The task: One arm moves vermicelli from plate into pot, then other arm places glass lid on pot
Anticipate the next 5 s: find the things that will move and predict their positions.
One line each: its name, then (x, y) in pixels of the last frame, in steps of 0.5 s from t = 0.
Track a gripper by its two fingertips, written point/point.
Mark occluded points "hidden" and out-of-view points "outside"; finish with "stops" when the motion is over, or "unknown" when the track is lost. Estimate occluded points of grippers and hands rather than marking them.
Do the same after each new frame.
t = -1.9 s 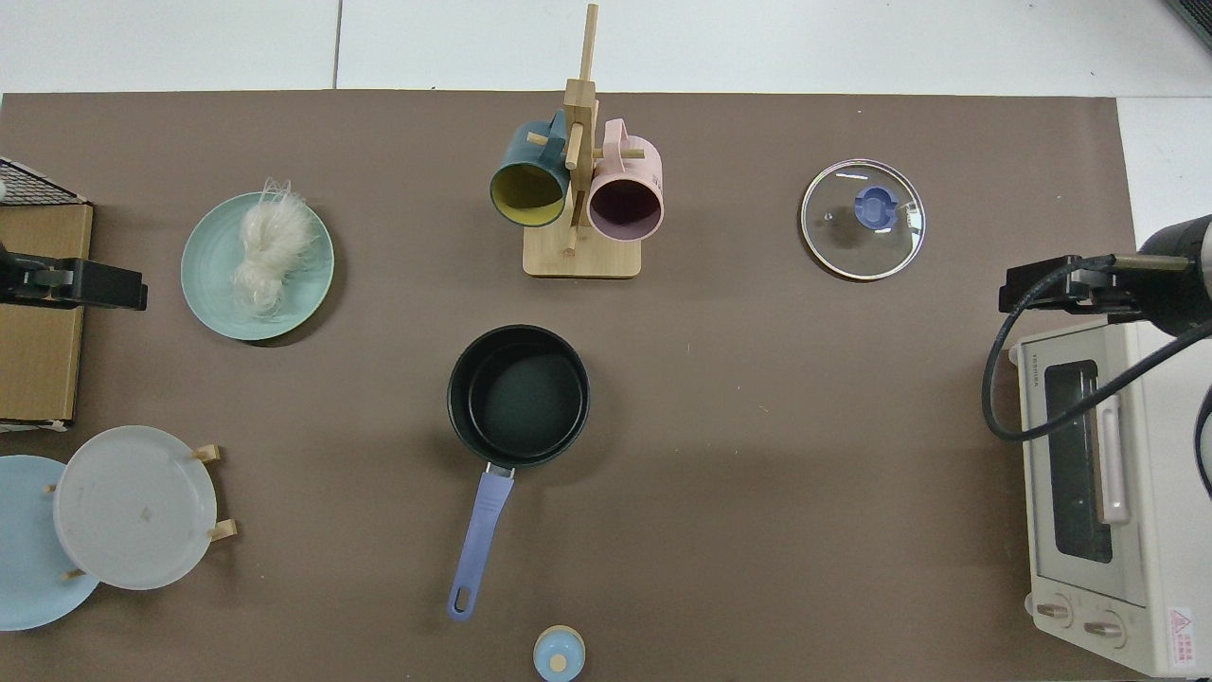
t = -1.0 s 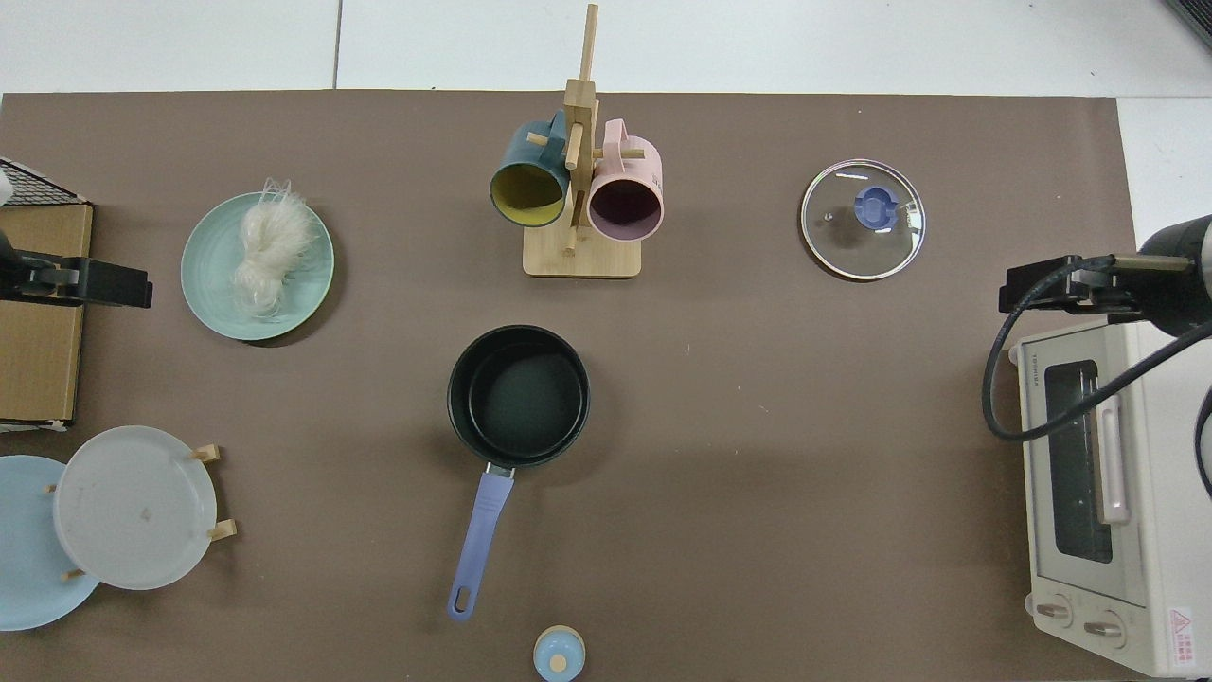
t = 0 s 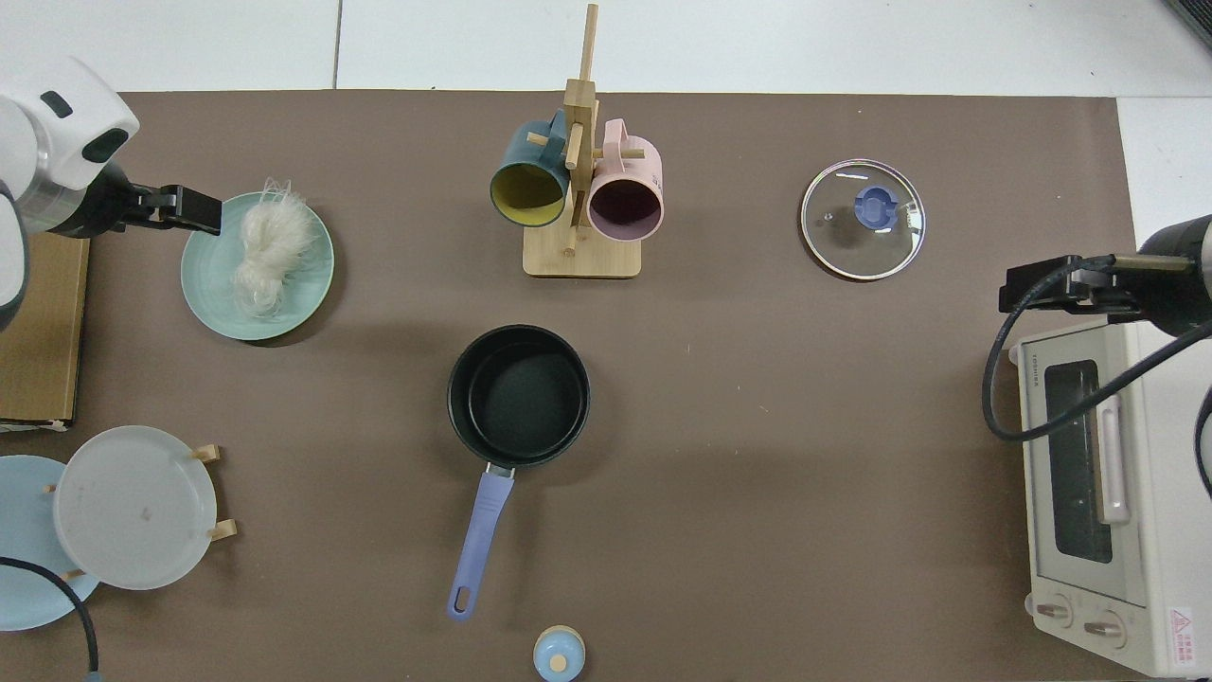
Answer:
white vermicelli bundle: (271, 248) (271, 248) (271, 248) (271, 248) (272, 251) (279, 252) (282, 249) (284, 242) (311, 244) (408, 300) (478, 363)
robot's left gripper: (214, 226)/(124, 223) (264, 215)/(186, 214) (303, 221)/(233, 223) (320, 238)/(253, 240) (328, 252)/(263, 254) (333, 250)/(269, 254) (327, 247)/(269, 253) (311, 249)/(279, 253) (312, 242)/(280, 243) (474, 305)/(439, 311) (532, 378)/(500, 382)

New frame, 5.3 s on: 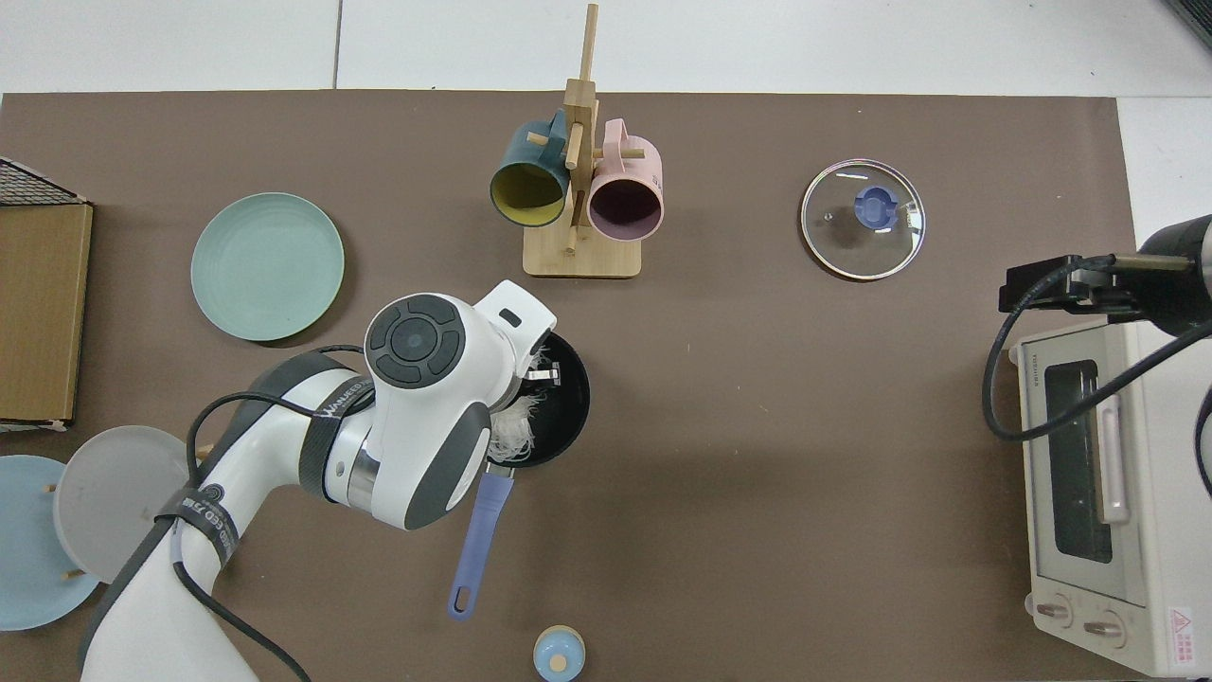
robot's left gripper: (533, 387)/(502, 391) (522, 353)/(447, 362) (425, 317)/(342, 320) (259, 301)/(159, 297) (199, 304)/(97, 298) (131, 321)/(30, 309) (183, 324)/(81, 303) stops
robot's right gripper: (1114, 313)/(1011, 302) (1114, 313)/(1011, 302) (1114, 313)/(1011, 302) (1114, 313)/(1011, 302) (1114, 313)/(1011, 302) (1114, 313)/(1011, 302) (1114, 313)/(1011, 302) (1114, 313)/(1011, 302) (1119, 319)/(1016, 307) (1157, 302)/(1053, 287) (978, 176)/(901, 173)

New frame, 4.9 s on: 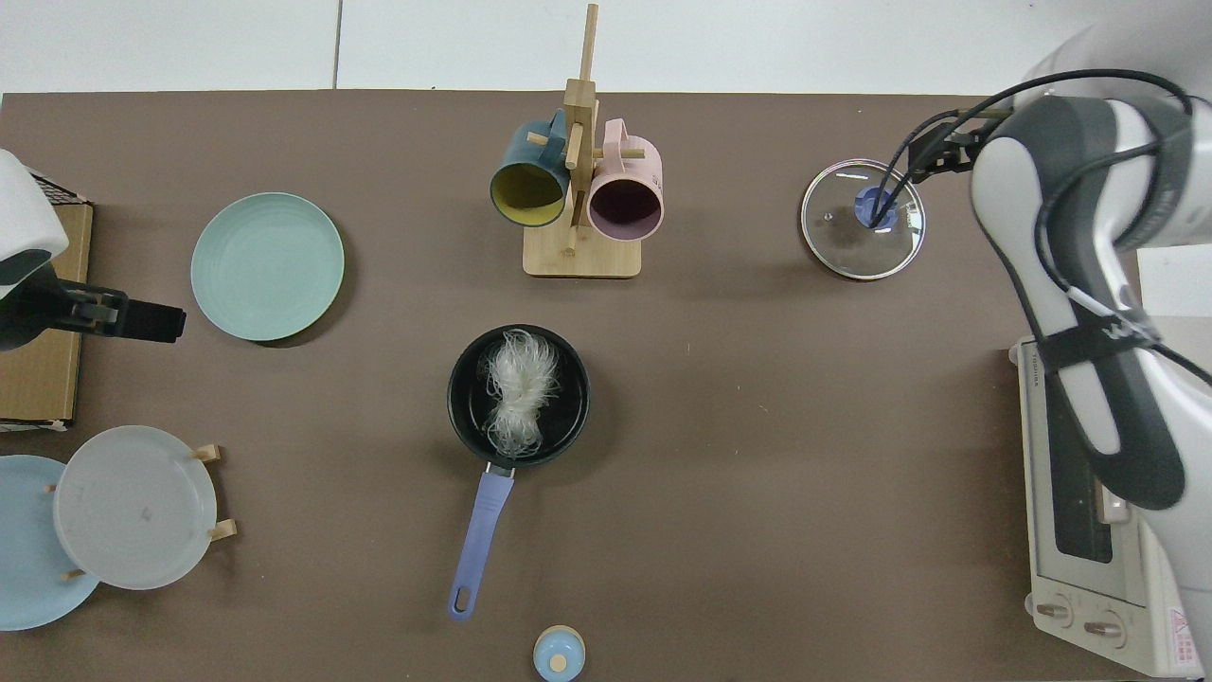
glass lid with blue knob: (862, 220) (862, 220) (862, 220) (862, 220) (885, 207) (892, 279) (707, 393) (583, 442) (524, 431) (520, 401) (521, 398)
robot's right gripper: (1006, 180)/(924, 176) (919, 180)/(850, 179) (921, 200)/(854, 199) (914, 212)/(851, 212) (920, 202)/(876, 202) (941, 265)/(888, 269) (733, 404)/(674, 398) (614, 456)/(558, 448) (557, 446)/(506, 436) (557, 414)/(508, 403) (551, 418)/(503, 410)

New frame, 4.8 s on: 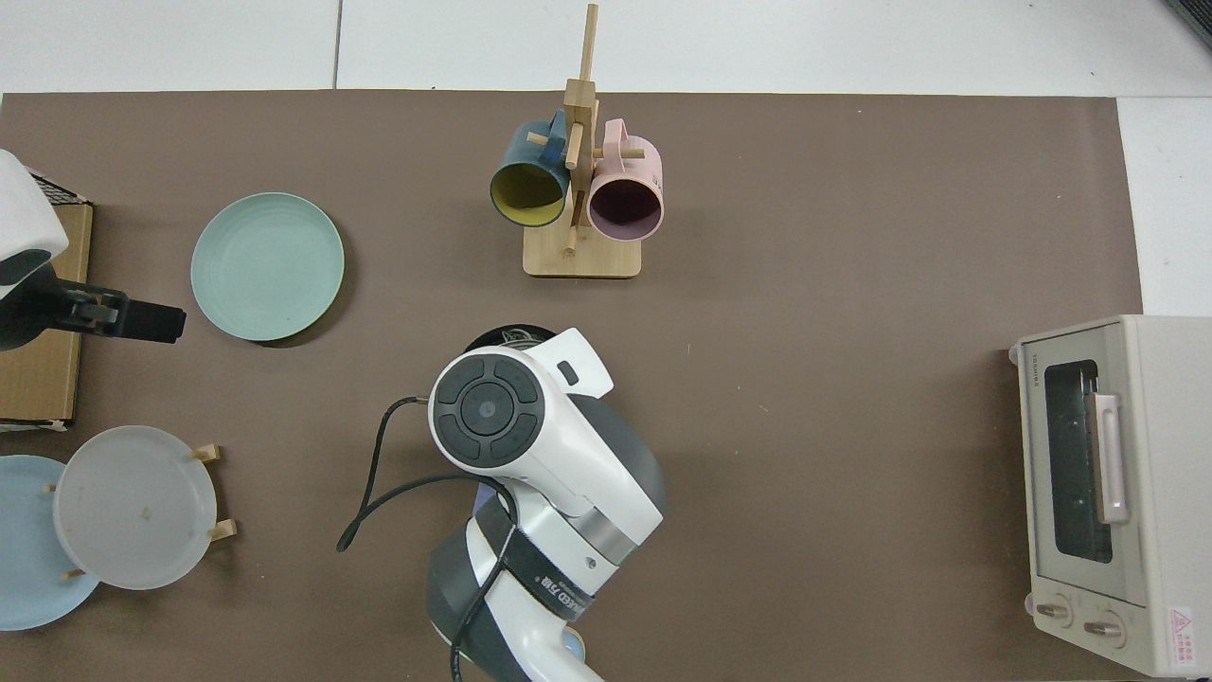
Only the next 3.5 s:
robot's right gripper: (552, 419)/(504, 409) (550, 415)/(502, 408) (545, 406)/(497, 399) (541, 399)/(494, 392) (541, 397)/(494, 390) (583, 390)/(502, 377) (803, 375)/(702, 372) (1012, 357)/(906, 357)

